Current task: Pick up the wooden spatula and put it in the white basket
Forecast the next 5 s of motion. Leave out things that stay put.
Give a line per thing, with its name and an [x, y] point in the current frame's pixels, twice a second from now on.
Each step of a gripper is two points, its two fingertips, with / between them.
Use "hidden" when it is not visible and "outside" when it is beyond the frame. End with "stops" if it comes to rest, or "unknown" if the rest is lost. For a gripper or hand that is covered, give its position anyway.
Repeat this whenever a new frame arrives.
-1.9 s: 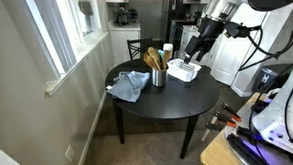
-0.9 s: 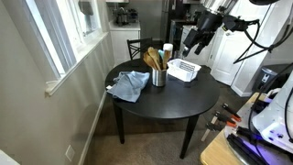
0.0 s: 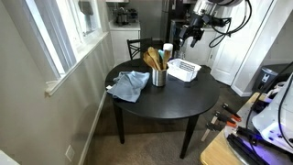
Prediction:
gripper: [191, 47]/[181, 47] [186, 47]/[176, 47] [186, 47]/[176, 46] [185, 48]/[173, 46] [181, 51]/[170, 48] [178, 52]/[169, 48] [174, 50]/[167, 46] [173, 52]/[167, 48] [171, 54]/[166, 51] [168, 53]/[165, 51] [166, 45]/[165, 44]

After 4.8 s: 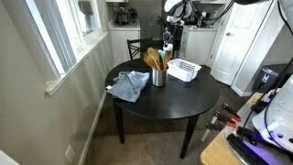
wooden spatula: [165, 66] [165, 66] [165, 66] [165, 66] [165, 66] [165, 66] [164, 64] [161, 55] [159, 46] [161, 45] [170, 50]
steel utensil holder: [159, 77] [159, 77] [159, 77] [159, 77] [159, 77] [159, 77] [158, 76] [155, 76] [153, 75] stops
gripper: [166, 47]/[165, 47] [167, 46]/[165, 44] [172, 49]/[167, 47] [174, 53]/[169, 50] [173, 54]/[170, 52] [172, 54]/[171, 53] [170, 54]/[169, 54] [167, 45]/[166, 44] [166, 35]/[166, 35] [168, 33]/[168, 32] [175, 36]/[175, 36]

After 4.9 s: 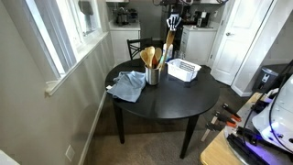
wooden spatula: [167, 49] [178, 54] [185, 51] [188, 49] [190, 49] [186, 51] [186, 56] [189, 62] [187, 63] [187, 63] [186, 66]
white plastic basket: [184, 70] [184, 70] [184, 70] [184, 70] [184, 70] [184, 70] [185, 71] [188, 73] stops
gripper: [173, 35]/[172, 35] [182, 40]/[181, 40] [187, 38]/[187, 38] [190, 31]/[190, 31] [190, 33]/[190, 33] [185, 38]/[184, 38] [184, 44]/[183, 44] [188, 51]/[187, 51] [186, 52]/[185, 53] [187, 52]/[186, 52] [189, 51]/[186, 51]

